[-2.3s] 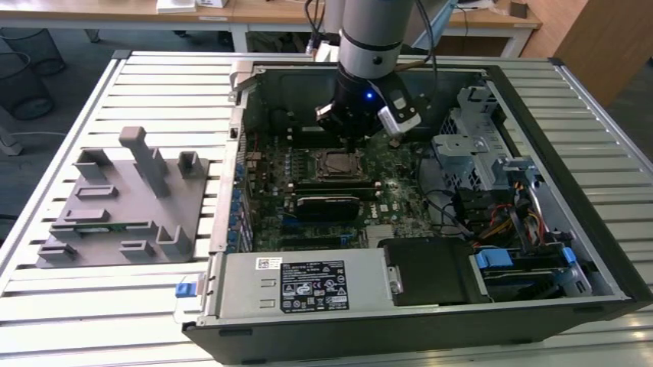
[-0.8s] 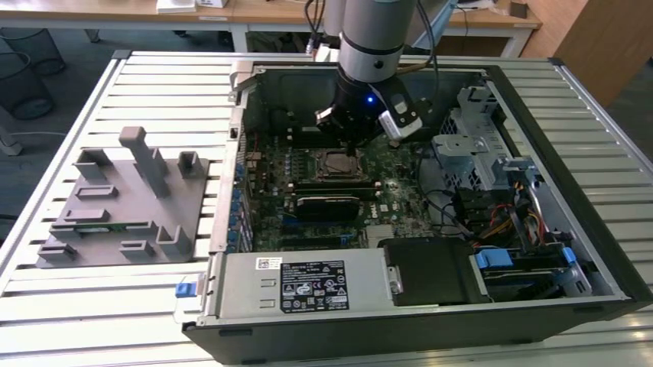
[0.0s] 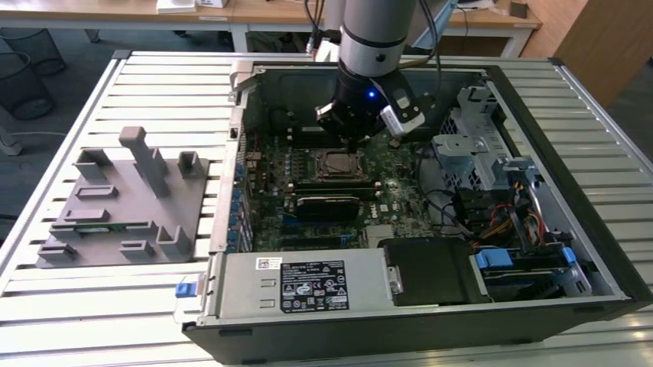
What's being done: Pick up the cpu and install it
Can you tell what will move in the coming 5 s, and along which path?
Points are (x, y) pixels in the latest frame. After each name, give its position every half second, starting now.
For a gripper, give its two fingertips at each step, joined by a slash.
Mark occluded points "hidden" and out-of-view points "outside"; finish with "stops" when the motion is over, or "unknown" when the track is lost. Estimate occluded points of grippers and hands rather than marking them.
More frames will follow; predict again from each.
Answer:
gripper: (349, 160)/(349, 160) (350, 161)/(349, 162) (350, 163)/(349, 163) (350, 163)/(349, 163) (350, 159)/(350, 159) (350, 161)/(350, 161) (349, 164)/(349, 164) (347, 161)/(346, 161) (342, 165)/(342, 165) (342, 170)/(342, 170) (342, 171)/(342, 171)

